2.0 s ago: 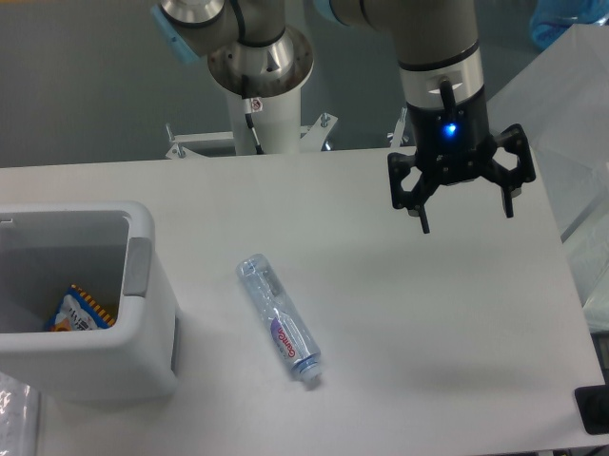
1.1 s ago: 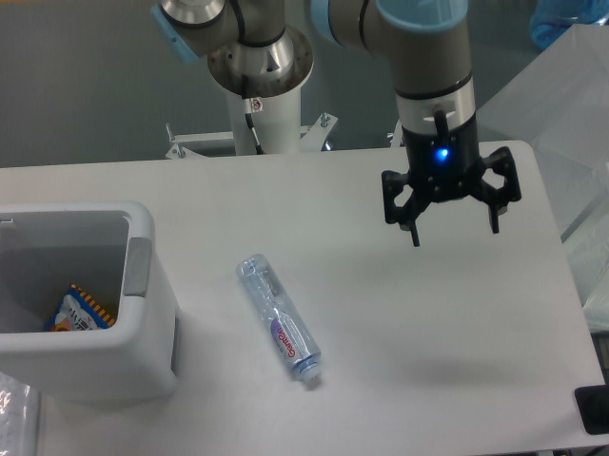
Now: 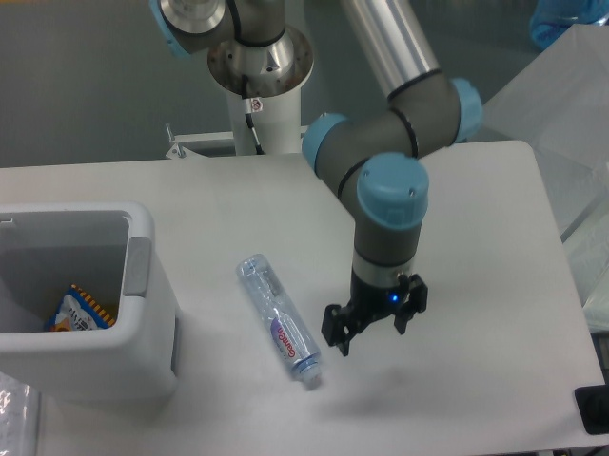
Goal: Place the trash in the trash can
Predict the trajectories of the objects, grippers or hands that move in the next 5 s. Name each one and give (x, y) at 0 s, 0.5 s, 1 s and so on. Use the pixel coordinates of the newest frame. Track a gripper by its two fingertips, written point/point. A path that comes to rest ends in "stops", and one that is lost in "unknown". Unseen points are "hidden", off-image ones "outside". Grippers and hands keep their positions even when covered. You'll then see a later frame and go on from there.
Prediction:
clear plastic water bottle: (279, 317) (279, 317) (279, 317) (279, 317) (279, 317) (279, 317) (279, 317) (279, 317) (280, 317) (284, 320) (303, 331)
gripper: (397, 330)/(345, 350) (387, 349)/(337, 371) (369, 366)/(320, 388) (350, 371)/(302, 393) (343, 374)/(302, 393) (337, 376)/(302, 391) (332, 378)/(301, 391) (327, 378)/(302, 389) (323, 379)/(304, 387) (324, 381)/(307, 389) (346, 396)/(328, 403)

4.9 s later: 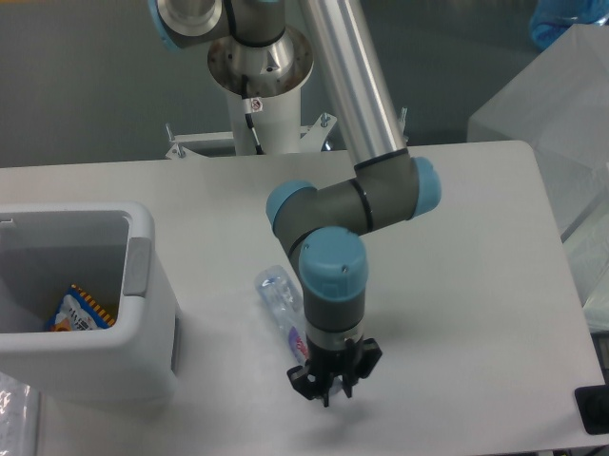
clear plastic water bottle: (300, 331) (336, 334) (368, 329) (332, 298) (256, 270) (162, 253) (67, 259) (45, 272) (74, 281) (97, 290) (98, 294)
gripper: (341, 394)/(324, 401) (388, 395)/(369, 402) (451, 383)/(426, 394) (396, 329)/(366, 339) (292, 295)/(257, 302) (191, 264)/(152, 268) (54, 289)/(14, 289) (24, 317)/outside (38, 319)/outside (56, 321)/(2, 320) (128, 315)/(31, 318)

